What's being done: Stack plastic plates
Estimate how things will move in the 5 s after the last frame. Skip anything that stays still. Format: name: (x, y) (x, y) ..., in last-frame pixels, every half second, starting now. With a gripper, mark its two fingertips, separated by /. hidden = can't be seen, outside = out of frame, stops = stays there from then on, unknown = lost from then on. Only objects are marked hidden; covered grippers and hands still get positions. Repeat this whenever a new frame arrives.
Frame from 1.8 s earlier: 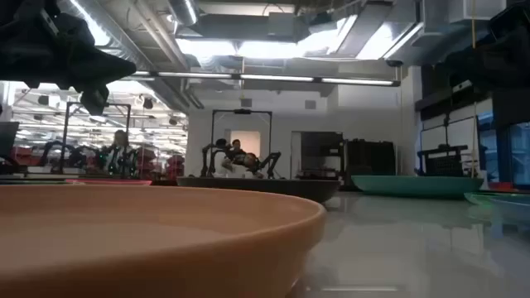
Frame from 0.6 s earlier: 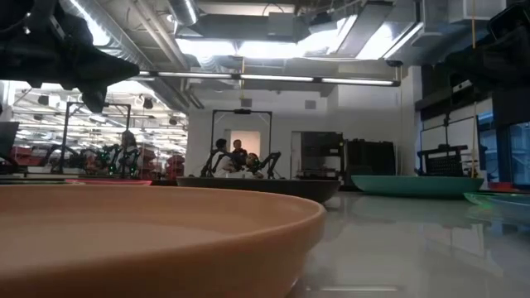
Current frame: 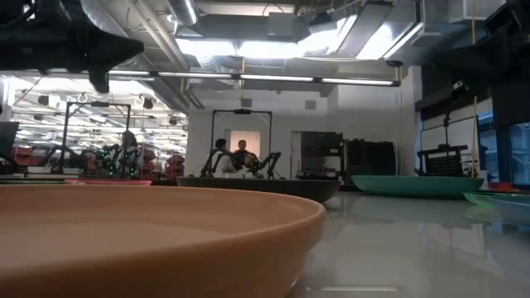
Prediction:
robot's left gripper: (146, 45)/(146, 45) (192, 54)/(192, 54) (263, 63)/(263, 63) (338, 65)/(340, 62) (387, 80)/(396, 65) (377, 110)/(387, 98) (415, 119)/(427, 98) (480, 165)/(509, 146) (486, 188)/(518, 173) (483, 206)/(514, 194) (437, 144)/(454, 135)
robot's right gripper: (433, 61)/(433, 61) (429, 64)/(429, 64) (426, 69)/(426, 69) (420, 77)/(419, 77) (410, 84)/(410, 84) (398, 113)/(398, 113) (393, 122)/(393, 122) (393, 123)/(393, 123) (393, 123)/(393, 123) (393, 123)/(393, 123) (392, 100)/(392, 100)

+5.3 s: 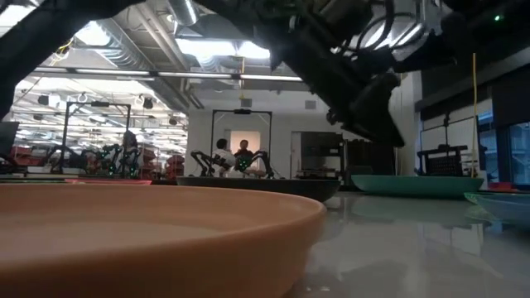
teal plastic plate: (417, 186) (417, 186) (414, 184) (407, 180) (396, 179) (396, 166) (432, 137) (465, 142) (488, 169) (505, 181) (509, 176)
robot's left gripper: (393, 145)/(401, 146) (374, 135)/(381, 138) (395, 161)/(404, 164) (395, 185)/(403, 190) (397, 190)/(399, 192) (415, 157)/(416, 157) (460, 134)/(460, 134) outside outside outside outside
robot's right gripper: (397, 70)/(397, 70) (407, 70)/(407, 70) (407, 70)/(407, 70) (408, 73)/(408, 73) (408, 73)/(408, 73) (408, 69)/(408, 69) (431, 15)/(431, 15) outside outside stops

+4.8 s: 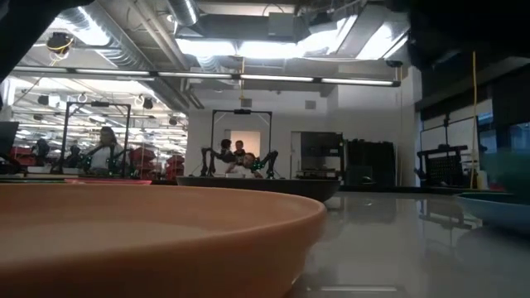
robot's left gripper: outside outside outside outside (259, 73)/(258, 64) (266, 118)/(270, 116) (258, 177)/(259, 180) (262, 181)/(264, 185) (274, 150)/(277, 151) (254, 183)/(254, 188) (242, 205)/(240, 212)
robot's right gripper: outside outside (431, 2)/(431, 2) (431, 1)/(431, 1) outside outside/(437, 4) outside/(437, 8) stops

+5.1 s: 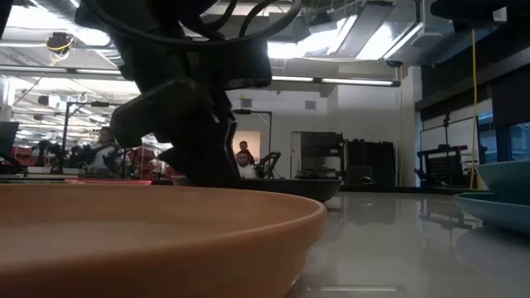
teal plastic plate: (508, 179) (508, 179) (508, 179) (506, 180) (495, 179) stops
black plastic plate: (256, 190) (316, 130) (420, 92) (498, 127) (514, 148) hidden hidden hidden hidden hidden hidden
orange plastic plate: (149, 240) (149, 240) (149, 240) (149, 240) (149, 240) (149, 240) (149, 240) (149, 240) (174, 192) (205, 131) (236, 70)
robot's left gripper: (244, 204)/(243, 210) (296, 140)/(296, 141) outside outside outside (471, 15)/outside (250, 71)/(241, 59) (120, 163)/(108, 155) (115, 198)/(108, 193) (106, 204)/(103, 203) (210, 129)/(210, 128)
robot's right gripper: outside/(438, 6) outside outside outside outside outside outside outside outside outside outside

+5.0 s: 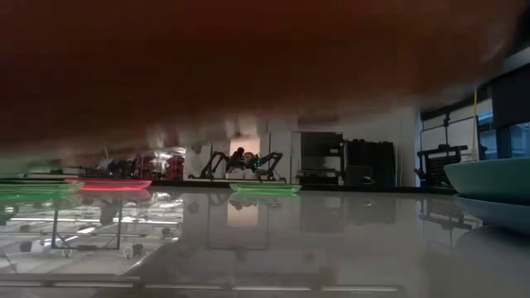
orange plastic plate: (236, 70) (384, 36) (479, 64) hidden hidden hidden hidden hidden hidden hidden hidden
robot's left gripper: (210, 129)/(210, 128) (362, 34)/(363, 32) (452, 46)/(454, 45) outside (528, 106)/outside (461, 75)/(478, 67) (262, 78)/(268, 75) outside outside outside outside

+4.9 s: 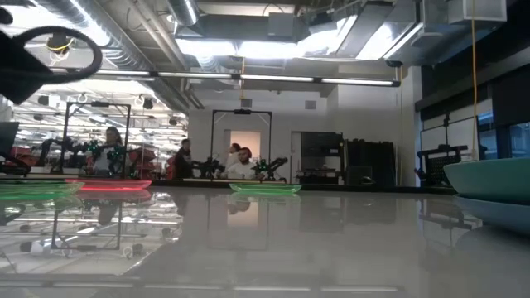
translucent green plate: hidden hidden hidden (87, 156) (242, 84) (412, 96) (513, 103) hidden hidden hidden hidden
robot's left gripper: outside outside outside outside outside outside outside outside outside (413, 26)/(425, 13) (212, 95)/(211, 95)

